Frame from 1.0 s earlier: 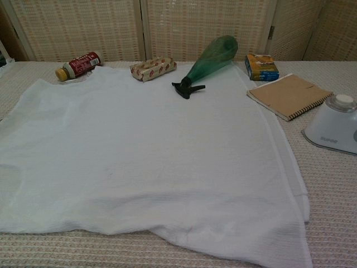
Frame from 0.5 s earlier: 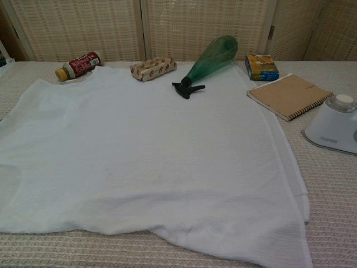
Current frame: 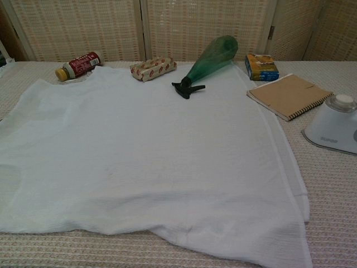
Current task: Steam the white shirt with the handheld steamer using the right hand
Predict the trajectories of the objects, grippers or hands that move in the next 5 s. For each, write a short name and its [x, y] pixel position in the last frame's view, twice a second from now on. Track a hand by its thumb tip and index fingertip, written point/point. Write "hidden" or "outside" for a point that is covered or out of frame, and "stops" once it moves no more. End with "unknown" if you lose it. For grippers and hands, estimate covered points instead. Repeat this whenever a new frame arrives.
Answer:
white handheld steamer: [353, 127] [353, 127] [353, 127] [354, 128] [345, 130] [314, 97] [236, 104] [203, 118] [211, 128] [251, 113] [207, 131]
left robot hand: outside outside outside outside outside [5, 108]/[35, 74] [58, 147]/[83, 121] [73, 171]/[96, 145] [73, 176]/[98, 149] stops
right robot hand: outside outside outside outside outside [332, 100]/[330, 76] [247, 107]/[244, 83] [212, 120]/[209, 98] [222, 129]/[217, 108] [263, 113]/[256, 92] [219, 129]/[211, 107]

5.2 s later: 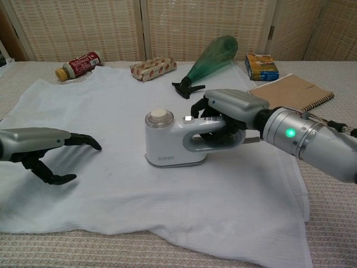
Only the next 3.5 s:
white handheld steamer: [189, 138] [228, 123] [247, 106] [231, 117] [236, 121] [296, 110] [345, 115] [356, 133]
left robot hand: [75, 176]/[100, 149] [73, 177]/[98, 150] [72, 176]/[98, 148] [71, 176]/[96, 148] [71, 176]/[96, 147] [59, 157]/[83, 125] [36, 136]/[55, 96] [18, 138]/[36, 92]
right robot hand: [201, 136]/[193, 113] [240, 123]/[234, 103] [258, 106]/[251, 85] [242, 117]/[235, 96] [248, 121]/[241, 100] [309, 110]/[305, 89] [355, 108]/[354, 85] outside

